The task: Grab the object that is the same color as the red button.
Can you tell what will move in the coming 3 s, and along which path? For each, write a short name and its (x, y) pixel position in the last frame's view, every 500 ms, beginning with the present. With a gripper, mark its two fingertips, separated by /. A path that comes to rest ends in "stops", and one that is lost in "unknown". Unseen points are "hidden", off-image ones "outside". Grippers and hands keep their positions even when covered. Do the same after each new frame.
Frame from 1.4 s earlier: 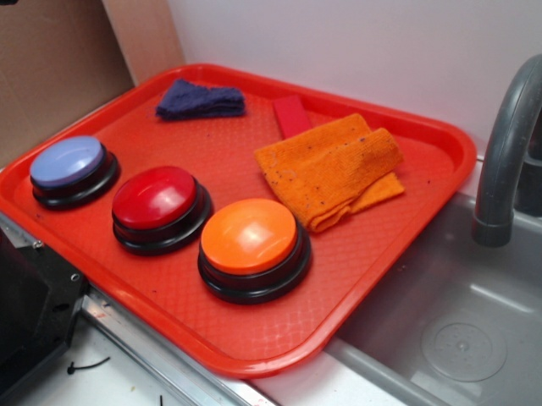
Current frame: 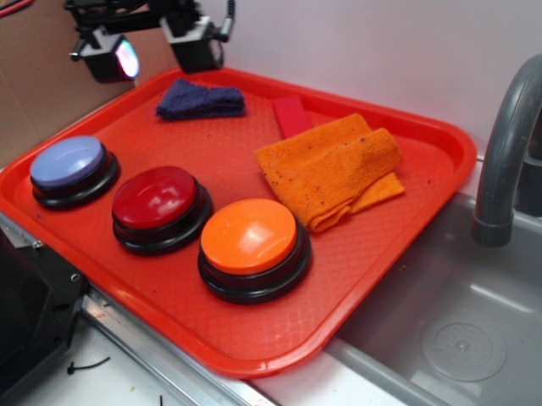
red rectangular block: (295, 125) (295, 125) (295, 125) (291, 126) (285, 126) (265, 99) (235, 54)
orange folded cloth: (329, 170) (329, 170) (329, 170) (329, 170) (327, 170) (319, 171) (307, 173)
black robot gripper: (130, 79)/(185, 73) (207, 97)/(264, 90) (242, 115)/(294, 106) (258, 127)/(305, 119) (262, 132)/(303, 126) (251, 97)/(287, 98) (231, 41)/(262, 52)

